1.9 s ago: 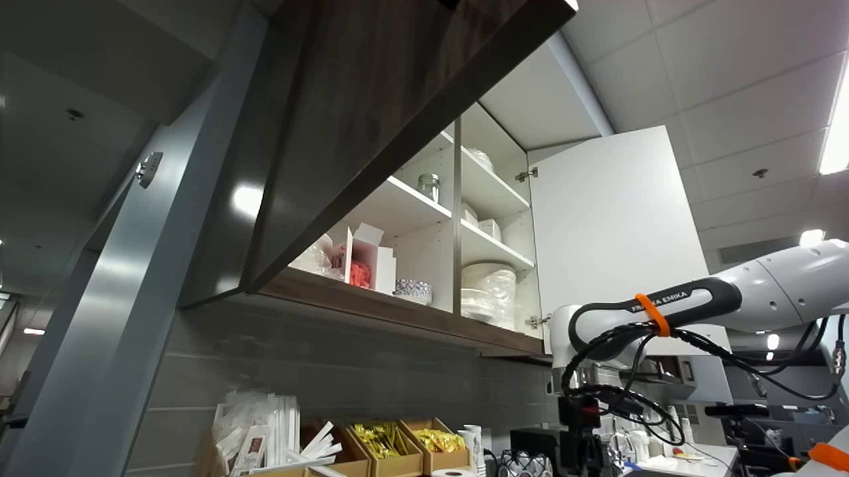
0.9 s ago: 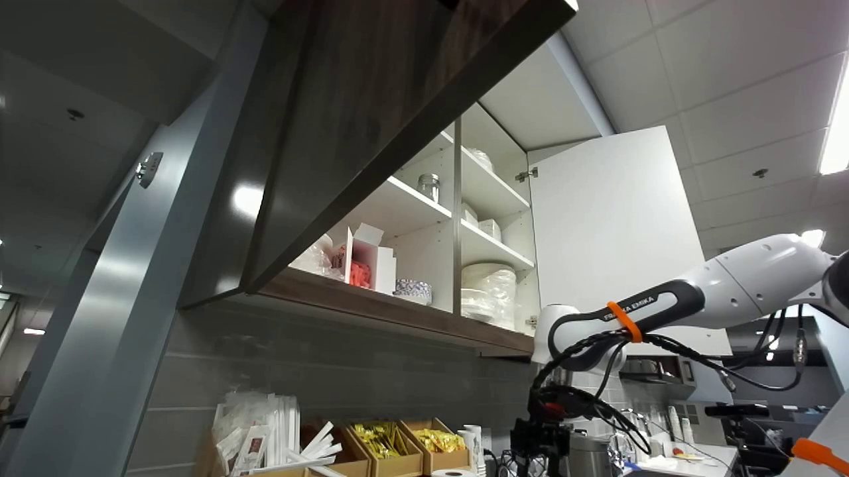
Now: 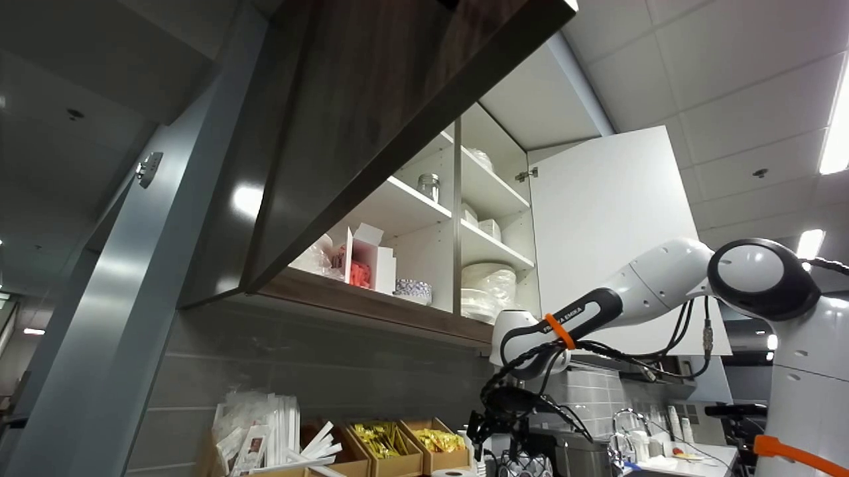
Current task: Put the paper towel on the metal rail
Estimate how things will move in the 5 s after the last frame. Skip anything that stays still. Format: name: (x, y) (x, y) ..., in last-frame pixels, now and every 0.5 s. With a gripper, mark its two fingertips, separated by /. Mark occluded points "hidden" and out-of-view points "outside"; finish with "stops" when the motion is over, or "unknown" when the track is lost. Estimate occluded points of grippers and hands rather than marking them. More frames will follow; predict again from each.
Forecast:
white paper towel roll: (454, 474) (454, 474) (454, 474) (454, 474) (454, 474) (457, 473) (460, 471) (464, 468) (475, 458) (492, 446) (511, 438)
gripper: (511, 459)/(479, 460) (499, 464)/(466, 463) (490, 465)/(458, 463) (487, 471)/(455, 470) outside outside outside (477, 469)/(471, 469) (489, 446)/(482, 446) (506, 421)/(500, 421) (526, 405)/(520, 405)

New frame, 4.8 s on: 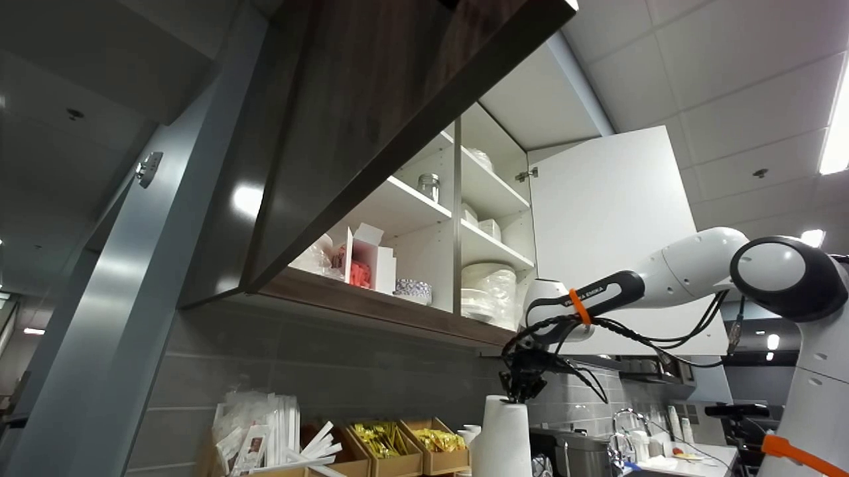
white paper towel roll: (503, 441) (523, 434) (536, 425) (547, 415) (552, 407) (560, 402) (562, 397) (568, 405) (572, 412) (571, 416) (568, 422)
gripper: (518, 411)/(512, 410) (535, 395)/(528, 394) (541, 372)/(534, 372) (549, 356)/(543, 356) (550, 344)/(543, 345) (558, 338)/(552, 338) (560, 332)/(554, 332) (565, 340)/(558, 340) (571, 349)/(564, 349) (570, 356)/(563, 357) (568, 366)/(561, 366)

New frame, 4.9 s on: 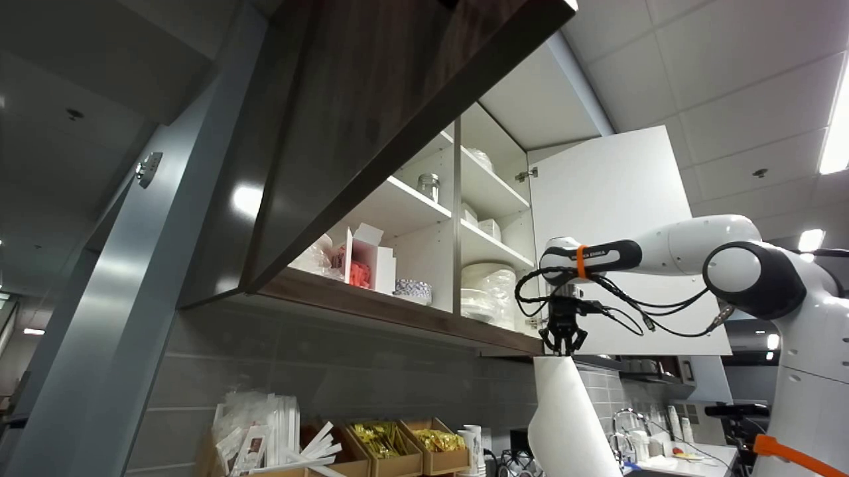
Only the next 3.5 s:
white paper towel roll: (568, 421) (567, 426) (565, 431) (564, 435) (564, 437) (564, 440) (565, 456) (565, 466)
gripper: (568, 365)/(561, 365) (569, 373)/(562, 373) (568, 384)/(561, 384) (568, 392)/(561, 392) (569, 396)/(562, 396) (569, 402)/(562, 402) (572, 403)/(554, 403) (576, 399)/(544, 398)

